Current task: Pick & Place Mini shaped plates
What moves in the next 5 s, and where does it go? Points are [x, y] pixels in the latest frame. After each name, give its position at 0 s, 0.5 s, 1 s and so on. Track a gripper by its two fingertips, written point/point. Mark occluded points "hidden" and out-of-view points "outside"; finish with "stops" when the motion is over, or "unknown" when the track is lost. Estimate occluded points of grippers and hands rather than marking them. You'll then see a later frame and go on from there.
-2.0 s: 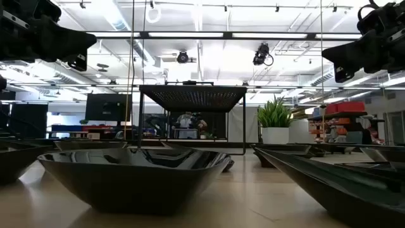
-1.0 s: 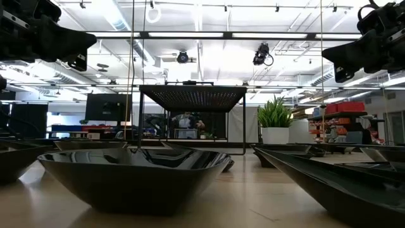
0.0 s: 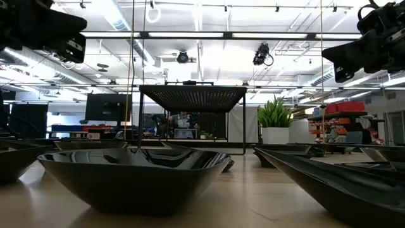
black oval mini plate: [91, 149] [91, 149] [91, 149] [91, 149] [115, 119] [145, 82] [175, 44] [176, 70] hidden hidden hidden
robot's left gripper: [84, 23]/[83, 23] [85, 73]/[73, 70] [55, 136]/[63, 130] [67, 151]/[76, 148] [72, 151]/[74, 150] [103, 93]/[104, 93] [169, 47]/[169, 47] [174, 80]/[174, 79] [169, 96]/[170, 95] [167, 97]/[169, 96] [170, 80]/[174, 78]

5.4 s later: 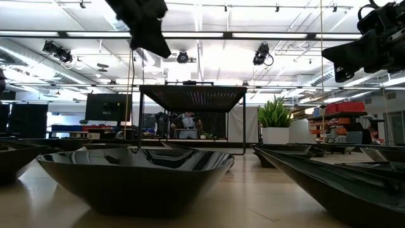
black square mini plate: [282, 158] [282, 158] [282, 158] [282, 158] [282, 158] [282, 158] [280, 156] [245, 96] [191, 35] [181, 80] [186, 85]
robot's left gripper: [167, 58]/[169, 55] [145, 49]/[143, 43] [137, 55]/[136, 50] [138, 55]/[138, 51] [138, 55]/[138, 50] stops
robot's right gripper: [324, 54]/[324, 54] [324, 53]/[323, 53] outside [307, 10]/[307, 10] [326, 95]/[317, 98] [323, 150]/[302, 143] [317, 162]/[309, 159] [273, 74]/[272, 74] [191, 24]/[191, 24] [181, 75]/[181, 75] [190, 85]/[190, 85]

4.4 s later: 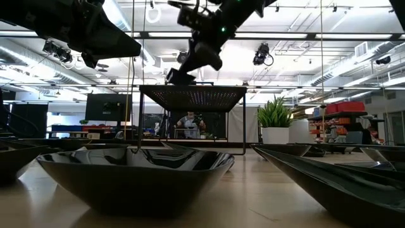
black square mini plate: [180, 79] [186, 85] hidden hidden hidden hidden hidden hidden hidden hidden hidden
black shallow mini plate: [312, 152] [312, 152] [312, 152] [312, 152] [312, 152] [312, 152] [312, 152] [313, 152] [284, 107] [240, 62] [219, 71]
robot's right gripper: [180, 73]/[180, 73] [189, 85]/[189, 84] [188, 83]/[188, 81] [224, 26]/[223, 26] [306, 75]/[306, 76] [317, 139]/[325, 140] [316, 150]/[322, 152] [318, 152]/[320, 153] [295, 117]/[295, 117] [234, 37]/[234, 38] [223, 78]/[223, 78]

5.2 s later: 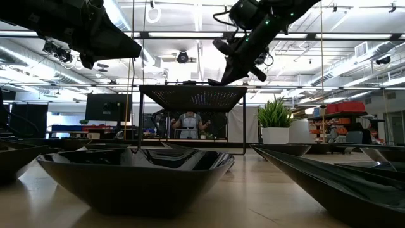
black rounded mini plate: [315, 148] [315, 148] [315, 148] [315, 148] [315, 148] [315, 148] [315, 148] [315, 148] [315, 148] [315, 148] [284, 104]
robot's left gripper: [139, 54]/[140, 49] [139, 53]/[140, 49] [139, 53]/[140, 49] [139, 53]/[140, 49] [139, 55]/[140, 50] [139, 57]/[140, 53] [139, 58]/[141, 54] [141, 59]/[143, 55] [141, 59]/[143, 55] [141, 59]/[143, 55] [143, 28]/[143, 21]
robot's right gripper: [222, 85]/[222, 85] [224, 96]/[225, 97] [223, 95]/[225, 97] [220, 89]/[227, 93] [261, 85]/[264, 85] [329, 136]/[333, 135] [314, 136]/[320, 134] [305, 139]/[311, 139] [307, 144]/[311, 144] [312, 147]/[312, 147] [291, 101]/[291, 101]

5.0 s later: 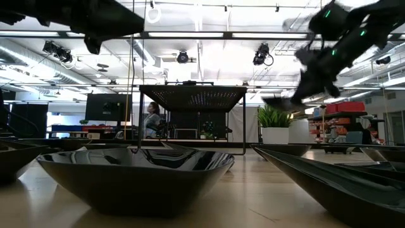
black rounded mini plate: [284, 104] [256, 40] [230, 13] [217, 15] [207, 23] [191, 28] [172, 30] [179, 68] hidden hidden hidden
robot's left gripper: [143, 28]/[143, 21] [185, 23]/[189, 19] [209, 16]/[219, 7] [193, 23]/[200, 19] [194, 23]/[195, 23] [169, 3]/[169, 3] [162, 33]/[162, 33] [174, 76]/[174, 76] [165, 90]/[165, 90] stops
robot's right gripper: [291, 101]/[291, 101] [269, 21]/[269, 21] [238, 11]/[238, 11] [233, 13]/[233, 13] [228, 20]/[231, 21] [239, 21]/[247, 23] [234, 28]/[241, 32] [229, 31]/[235, 35] stops

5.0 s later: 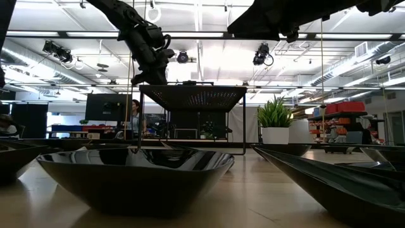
robot's left gripper: [163, 92]/[166, 89] [164, 64]/[166, 62] [149, 23]/[149, 18] outside [136, 17]/[136, 12] outside [68, 17]/[68, 5] [88, 104]/[95, 89] [92, 129]/[94, 120] [89, 147]/[87, 141] [83, 159]/[80, 156]
robot's right gripper: [229, 31]/[235, 35] [230, 33]/[236, 38] outside outside [297, 112]/[298, 115] [299, 60]/[304, 70] [288, 30]/[291, 36] [314, 41]/[314, 44] [319, 47]/[319, 50] [312, 45]/[311, 47] [311, 44]/[310, 46]

